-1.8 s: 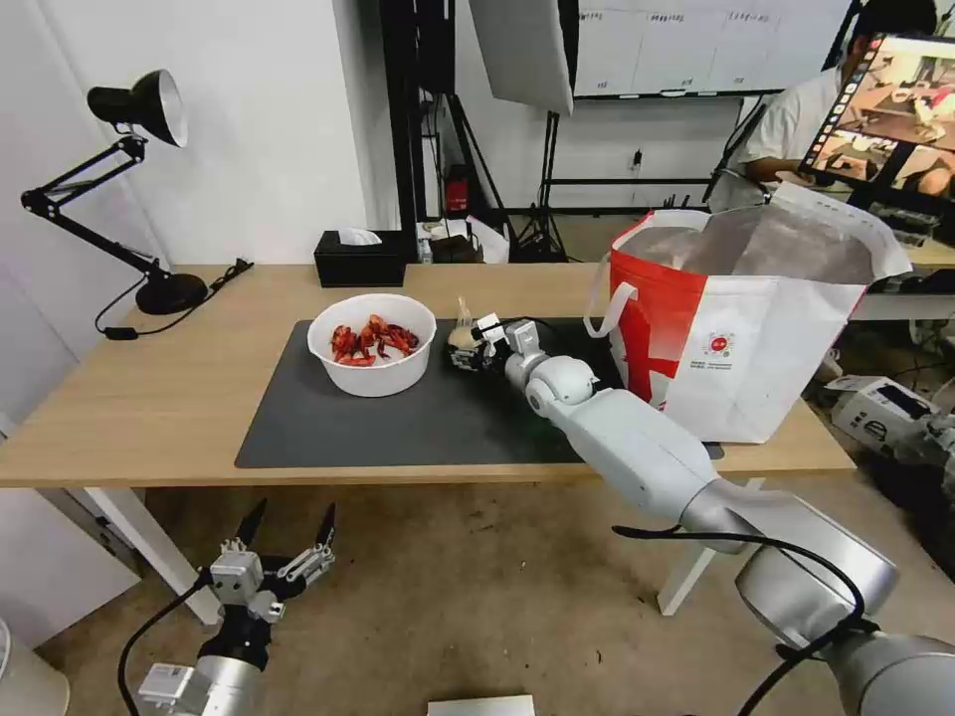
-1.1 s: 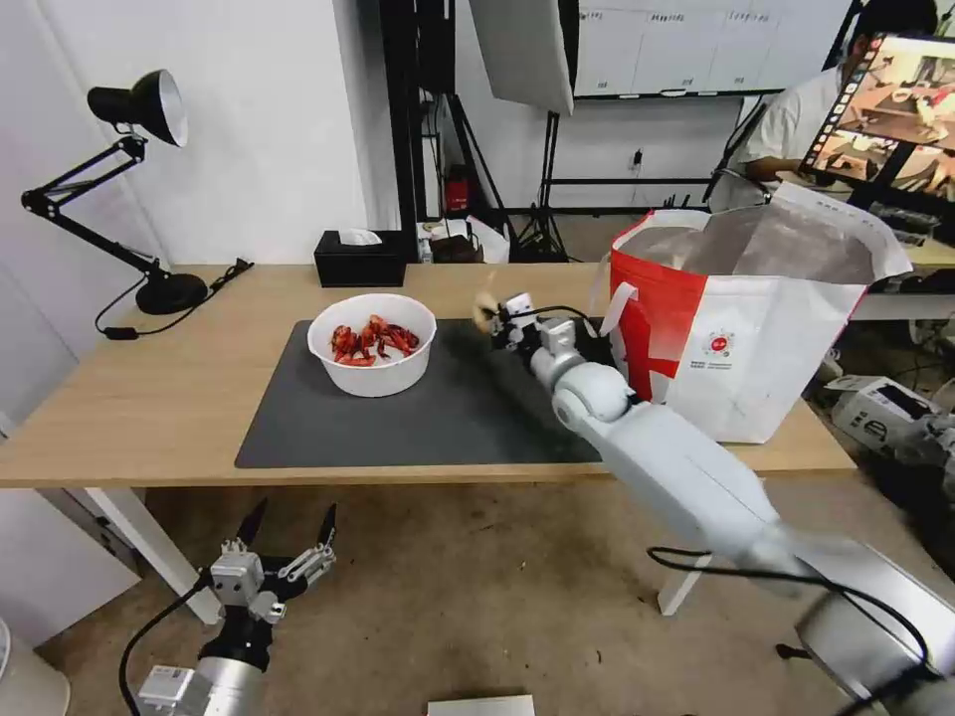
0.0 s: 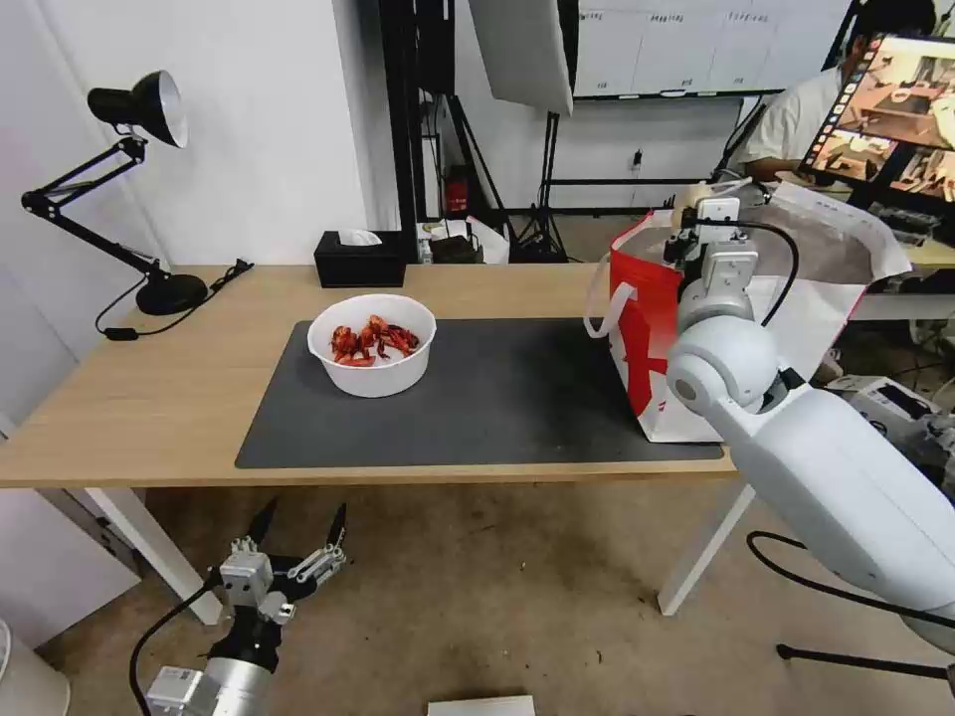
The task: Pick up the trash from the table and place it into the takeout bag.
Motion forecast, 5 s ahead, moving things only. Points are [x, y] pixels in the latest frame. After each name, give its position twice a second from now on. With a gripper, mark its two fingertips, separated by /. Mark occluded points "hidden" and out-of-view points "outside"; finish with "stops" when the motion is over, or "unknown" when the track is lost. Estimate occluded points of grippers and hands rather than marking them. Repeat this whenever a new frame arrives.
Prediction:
robot's left gripper: [273, 502]/[344, 507] [278, 501]/[350, 506] [276, 497]/[348, 502] [266, 491]/[340, 496] [267, 488]/[340, 493] [273, 485]/[345, 490] [277, 490]/[348, 496] [282, 495]/[352, 500] [280, 496]/[350, 502] [239, 407]/[308, 409] [227, 346]/[284, 337]
robot's right gripper: [702, 202]/[697, 202] [745, 200]/[694, 204] [755, 203]/[671, 212] [724, 213]/[644, 219] [663, 258]/[592, 270] [648, 378]/[582, 392] [659, 449]/[593, 456] [661, 473]/[595, 477] stops

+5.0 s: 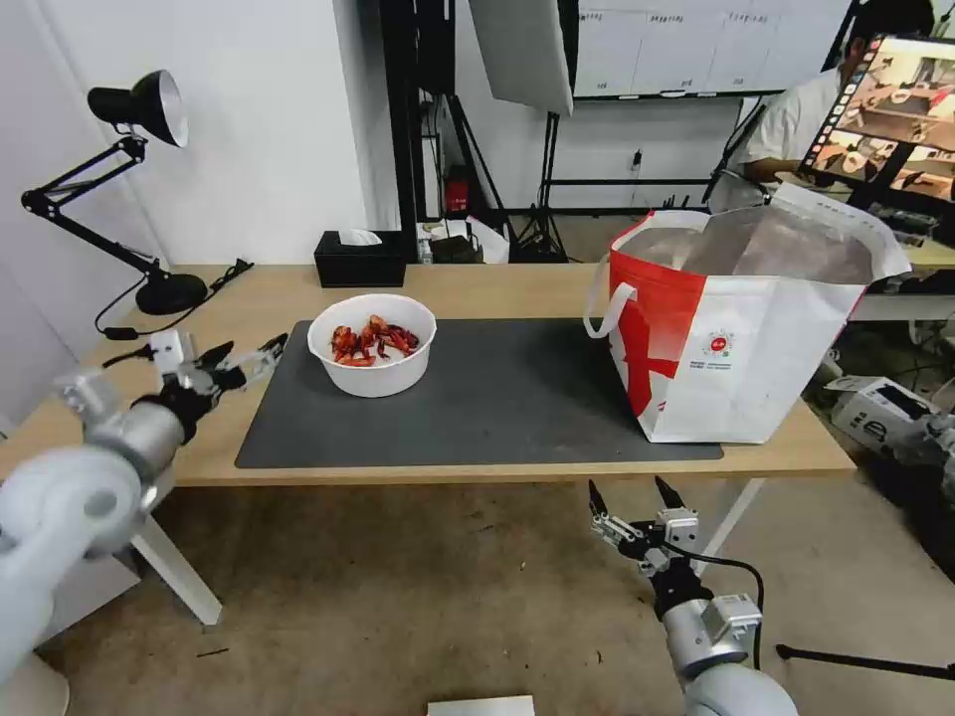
white bowl with crayfish shells: [372, 345] [372, 345] [372, 345] [372, 345] [375, 346] [378, 347] [371, 306] [391, 261] [474, 195] [558, 160] [624, 179]
robot's left gripper: [227, 346]/[284, 337] [265, 344]/[312, 328] [298, 336]/[344, 320] [294, 343]/[342, 330] [309, 353]/[338, 348] [327, 347]/[329, 346] [320, 306]/[320, 306] [324, 246]/[324, 246] [384, 201]/[384, 201] [510, 135]/[511, 135] [635, 138]/[635, 138]

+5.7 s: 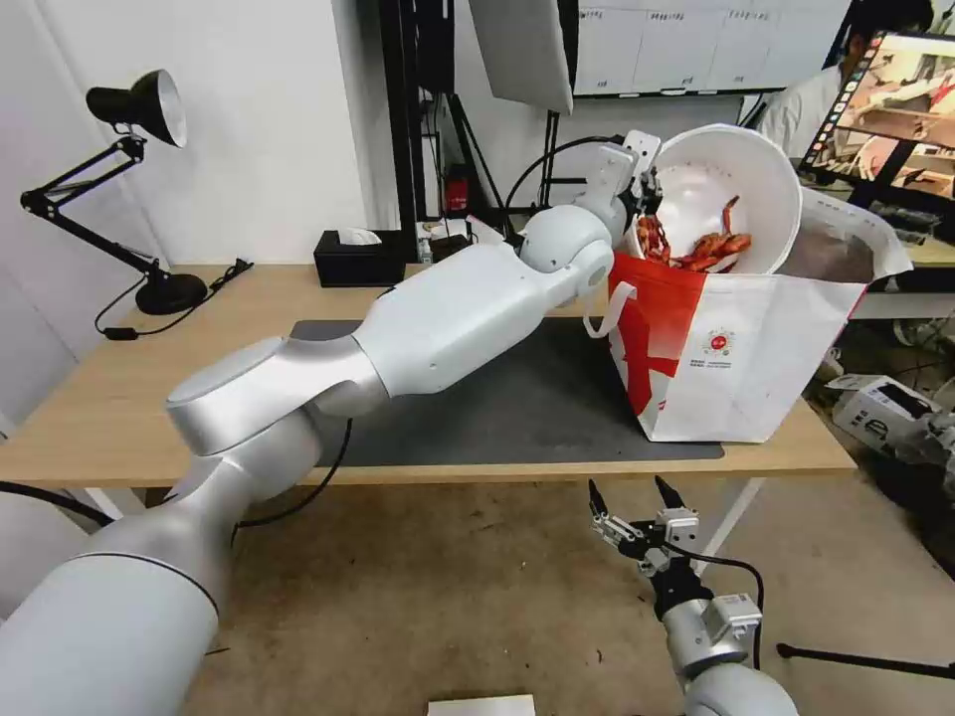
white bowl with crayfish shells: [716, 206] [721, 234] [724, 254] [717, 266] [701, 283] hidden hidden hidden hidden hidden hidden
robot's left gripper: [653, 167]/[654, 167] [657, 195]/[657, 196] [661, 214]/[661, 214] [661, 225]/[661, 225] [664, 231]/[684, 240] [637, 208]/[693, 227] [550, 182]/[616, 195] [448, 231]/[510, 238] [341, 291]/[404, 297] [276, 343]/[346, 346] [239, 431]/[312, 431]

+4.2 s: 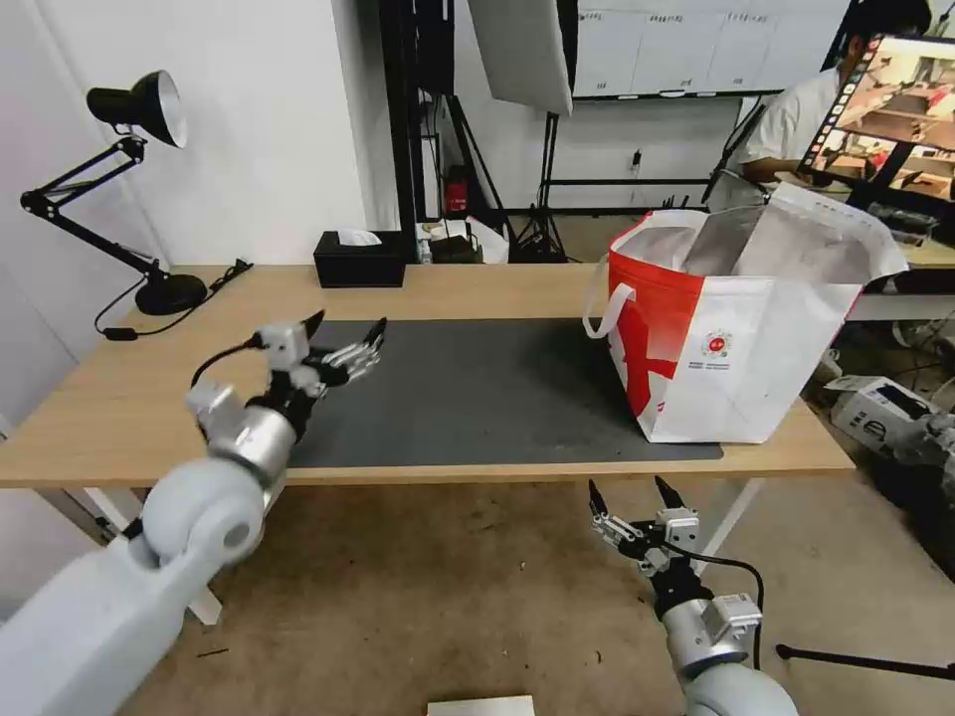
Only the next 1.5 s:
robot's left gripper: [320, 313]/[384, 320] [254, 394]/[326, 395] [236, 446]/[310, 447] [219, 495]/[295, 494]

